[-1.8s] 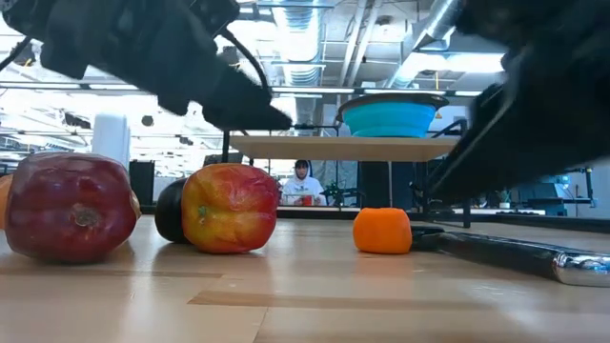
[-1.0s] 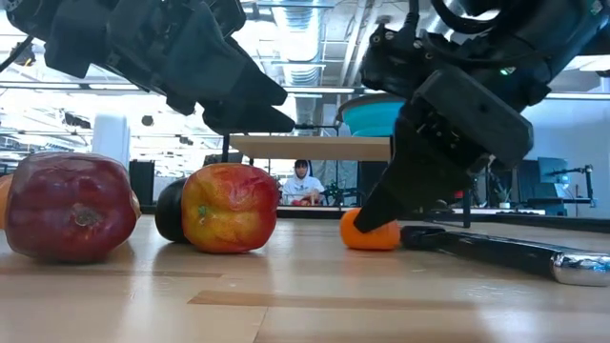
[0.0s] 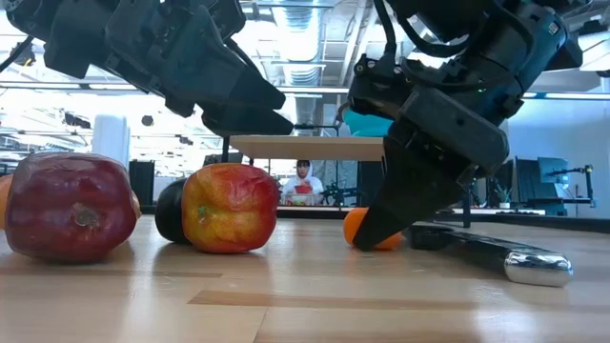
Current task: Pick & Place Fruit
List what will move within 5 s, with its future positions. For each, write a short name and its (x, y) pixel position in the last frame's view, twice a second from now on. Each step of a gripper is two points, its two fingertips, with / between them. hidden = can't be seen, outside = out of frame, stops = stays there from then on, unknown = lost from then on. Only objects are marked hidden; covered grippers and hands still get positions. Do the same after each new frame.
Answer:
small orange tangerine: (373, 229) (362, 159) (352, 89) (341, 19) hidden hidden hidden hidden hidden hidden hidden
red and yellow apple: (230, 208) (230, 208) (230, 208) (230, 208) (230, 208) (230, 208) (230, 208) (230, 208) (227, 208) (220, 207) (213, 207)
dark plum: (191, 211) (191, 211) (191, 211) (191, 211) (191, 211) (191, 211) (191, 211) (191, 211) (186, 210) (176, 209) (166, 209)
robot's left gripper: (292, 129)/(284, 105) (291, 131)/(282, 108) (280, 134)/(264, 109) (257, 166)/(239, 147) (259, 163)/(242, 144) (262, 158)/(246, 137) (266, 150)/(248, 130) (242, 106)/(201, 71) (255, 153)/(269, 111) (247, 204)/(279, 174) (224, 203)/(240, 178)
robot's right gripper: (354, 246)/(358, 240) (385, 159)/(378, 178) outside/(343, 15) (327, 12)/(331, 29) (400, 97)/(413, 100) (400, 112)/(417, 114) (375, 47)/(387, 55) (323, 50)/(339, 69) (381, 118)/(398, 130) (417, 113)/(429, 119) (414, 111)/(428, 120)

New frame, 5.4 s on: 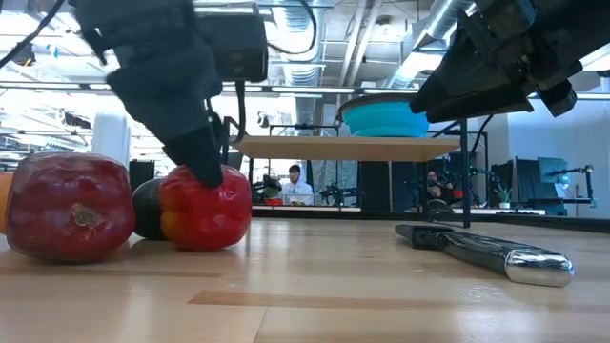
red and yellow apple: (206, 207) (214, 207) (210, 207) (206, 207) (222, 191) (245, 167) (245, 149) (252, 142) (309, 128) (371, 25) (402, 32)
robot's left gripper: (229, 202)/(219, 187) (245, 194)/(209, 183) (251, 201)/(184, 189) (247, 211)/(201, 207) (241, 216)/(204, 207) (258, 199)/(236, 156) (264, 185)/(238, 134) (275, 178)/(250, 120) (315, 145)/(282, 67) (315, 132)/(298, 101) (317, 104)/(294, 63)
robot's right gripper: (412, 110)/(426, 119) (412, 109)/(426, 119) (410, 107)/(424, 117) (409, 108)/(424, 118) (413, 148)/(423, 151) (300, 105)/(305, 99) (242, 182)/(258, 125) (235, 178)/(250, 134) (268, 171)/(286, 148) outside/(385, 16) (385, 14)/(403, 31)

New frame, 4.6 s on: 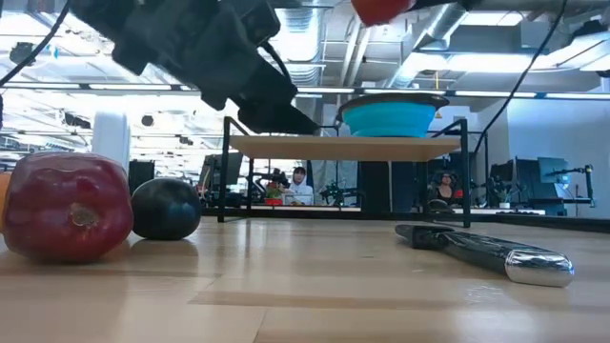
red and yellow apple: (383, 0) (407, 40) (417, 96) hidden hidden hidden hidden hidden hidden hidden hidden
robot's left gripper: (315, 128)/(296, 96) (317, 103)/(295, 62) (318, 99)/(297, 55) (318, 99)/(297, 55) (318, 99)/(296, 54) (303, 33)/outside (199, 51)/(158, 9) (99, 108)/(30, 67) outside outside (2, 200)/outside
robot's right gripper: outside/(381, 9) (393, 38)/(412, 50) (400, 102)/(420, 105) (398, 117)/(418, 118) (394, 111)/(422, 112) (389, 35)/(413, 42) (348, 18)/(372, 41) (288, 123)/(319, 140) (221, 82)/(249, 117) (218, 82)/(246, 116) (208, 46)/(230, 72)

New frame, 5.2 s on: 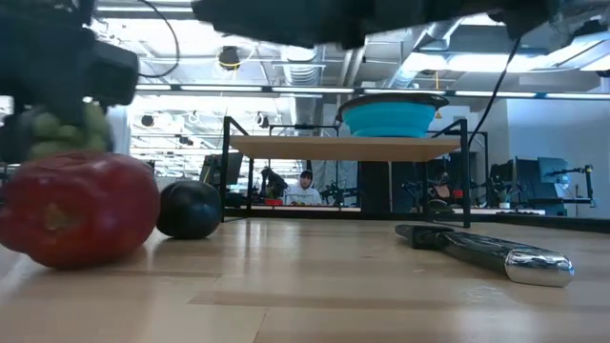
green grape bunch: (67, 139) (151, 73) (214, 36) (225, 27) (283, 34) (364, 30) hidden hidden hidden hidden hidden
robot's left gripper: (74, 181)/(81, 130) (164, 107)/(167, 49) (230, 71)/(231, 12) (244, 63)/(243, 1) (255, 75)/(244, 2) (252, 59)/(232, 0) (247, 52)/outside (248, 52)/outside (248, 52)/outside (247, 47)/outside (235, 87)/(200, 45)
robot's right gripper: (196, 18)/(215, 31) (195, 65)/(229, 77) (201, 48)/(234, 53) (204, 40)/(233, 44) (219, 52)/(242, 72) outside/(385, 29) (380, 73)/(397, 84) (380, 104)/(398, 116) (374, 105)/(397, 121) (379, 61)/(404, 77) (355, 34)/(376, 49)

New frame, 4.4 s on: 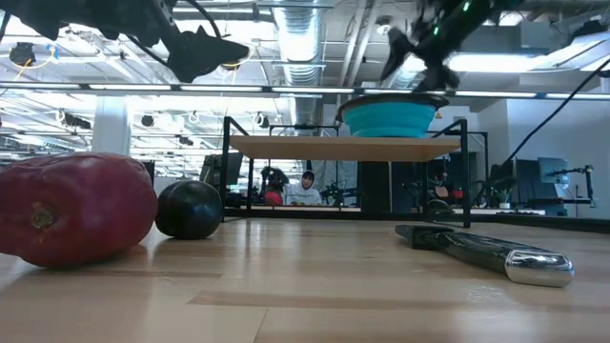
dark plum: (189, 210) (189, 210) (189, 210) (189, 210) (214, 172) (265, 99) (287, 72) (283, 70) (289, 66) (331, 53) (382, 47)
robot's left gripper: (248, 49)/outside (243, 74)/(216, 25) (223, 173)/(207, 155) (213, 211)/(207, 201) (226, 195)/(227, 176) (289, 91)/(287, 43) (299, 88)/(301, 43) (300, 85)/(302, 39) (301, 85)/(296, 26) (303, 75)/(291, 18) (275, 90)/(260, 40)
robot's right gripper: (379, 80)/(404, 97) (362, 23)/(382, 39) (290, 136)/(327, 151) (286, 144)/(325, 161) (283, 135)/(318, 149) (344, 44)/(379, 66) (281, 86)/(326, 100) (260, 66)/(307, 82) (248, 59)/(281, 72) (316, 61)/(340, 85) (368, 27)/(387, 45)

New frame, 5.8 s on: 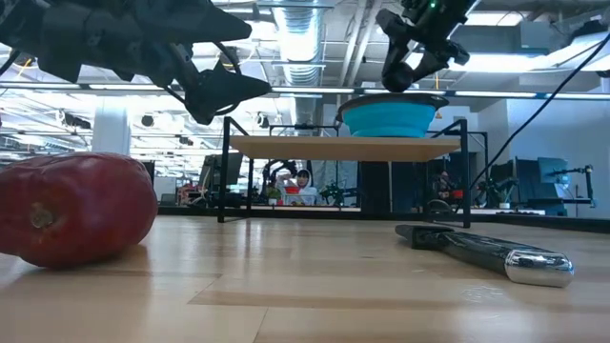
dark plum: (397, 77) (395, 88) (393, 99) stops
reddish peach: hidden hidden hidden hidden hidden hidden hidden (224, 97) (212, 94) (197, 90) (192, 88)
robot's left gripper: (269, 87)/(252, 35) (270, 85)/(252, 32) (269, 84)/(250, 30) (214, 76)/(173, 41) (110, 178)/(100, 161) (126, 212)/(122, 197) (144, 204)/(145, 191) (235, 110)/(238, 80) (216, 116)/(213, 76) (208, 114)/(202, 68) (211, 110)/(202, 61)
robot's right gripper: (383, 75)/(404, 84) (388, 81)/(410, 88) (384, 75)/(413, 84) (341, 48)/(368, 61) (277, 131)/(317, 141) (274, 133)/(315, 144) (270, 141)/(310, 152) (236, 127)/(283, 132) (201, 67)/(228, 75) (184, 80)/(196, 76) (174, 91)/(186, 87)

